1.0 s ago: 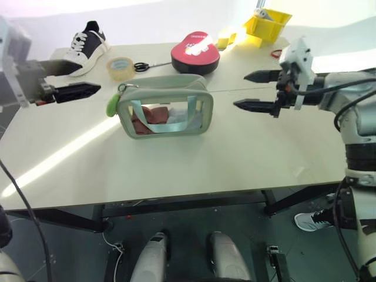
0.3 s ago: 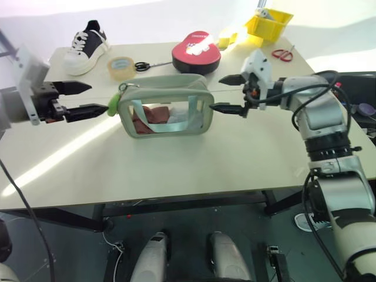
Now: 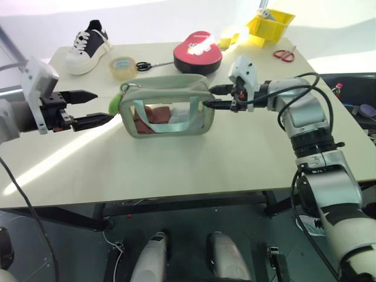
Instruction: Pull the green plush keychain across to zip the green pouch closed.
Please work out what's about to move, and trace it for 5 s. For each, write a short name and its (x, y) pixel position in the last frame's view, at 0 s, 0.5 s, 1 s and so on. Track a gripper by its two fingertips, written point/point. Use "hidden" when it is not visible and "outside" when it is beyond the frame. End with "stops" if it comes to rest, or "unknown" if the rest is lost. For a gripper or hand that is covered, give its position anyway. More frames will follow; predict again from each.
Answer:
green pouch with clear window: (167, 106) (173, 116) (170, 114) (170, 114) (166, 103) (169, 111) stops
green plush keychain: (116, 103) (120, 113) (117, 107) (118, 107) (116, 80) (117, 96) (115, 105) (118, 90) (136, 88) (132, 91) (131, 91)
left gripper: (98, 96)/(115, 116) (82, 98)/(100, 116) (110, 102)/(125, 123) (120, 109)/(128, 119) (119, 86)/(122, 89) (120, 102)/(123, 105) (114, 99)/(122, 112) (119, 87)/(122, 91) (129, 86)/(135, 98) (120, 91)/(128, 109) (127, 110)/(129, 113)
right gripper: (208, 90)/(202, 103) (216, 119)/(212, 125) (210, 103)/(207, 109) (211, 103)/(208, 109) (213, 102)/(209, 107) (212, 100)/(209, 106) (210, 100)/(207, 106) (210, 99)/(206, 104) (209, 98)/(206, 104) (209, 98)/(206, 104) (198, 93)/(195, 105)

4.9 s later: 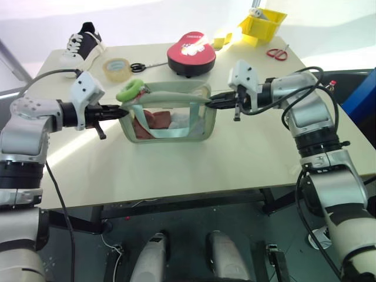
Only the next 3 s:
green plush keychain: (132, 91) (129, 91) (127, 92) (133, 87) (205, 70) (224, 113) (226, 120)
right gripper: (208, 98)/(204, 105) (158, 72)/(157, 105) (127, 76)/(129, 111) (135, 83)/(135, 94) (208, 69)/(206, 74) (222, 110)/(220, 113) (243, 102)/(231, 115)

